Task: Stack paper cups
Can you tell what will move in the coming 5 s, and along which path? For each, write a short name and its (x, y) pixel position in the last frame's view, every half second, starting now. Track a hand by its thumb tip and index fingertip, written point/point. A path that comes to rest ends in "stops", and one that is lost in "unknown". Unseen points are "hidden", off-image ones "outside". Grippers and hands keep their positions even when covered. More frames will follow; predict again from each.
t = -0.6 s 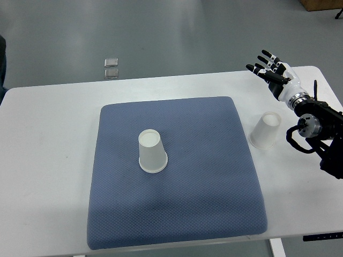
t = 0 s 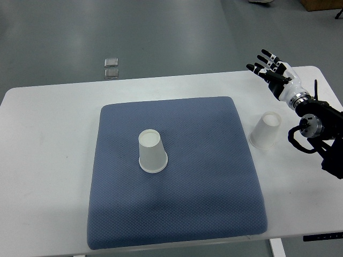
white paper cup: (265, 131) (265, 131) (265, 131) (265, 131) (265, 131) (265, 131) (265, 131) (265, 131) (265, 129) (261, 120) (234, 107)
five-fingered robot hand: (259, 74)/(247, 66) (261, 74)/(249, 65) (266, 73)/(253, 64) (279, 72)/(266, 64) (272, 97)/(255, 79) (260, 128)/(239, 96) (263, 134)/(242, 104) (269, 135)/(249, 110) (273, 134)/(254, 114) (268, 123)/(252, 107) (243, 109)/(226, 94)

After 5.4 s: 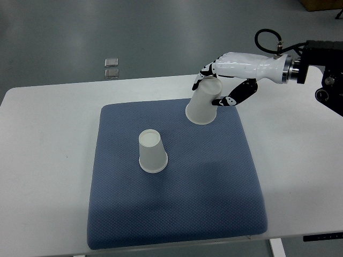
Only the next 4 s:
white paper cup: (204, 102) (158, 106) (148, 125) (150, 125) (147, 127) (147, 132) (151, 146) (152, 149) (152, 149)
five-fingered robot hand: (213, 103)/(193, 89) (167, 107)/(143, 95) (155, 125)/(131, 116) (156, 125)/(132, 116) (152, 127)/(130, 118) (155, 133)/(126, 119) (182, 127)/(149, 100) (213, 97)/(210, 63) (232, 90)/(244, 67)

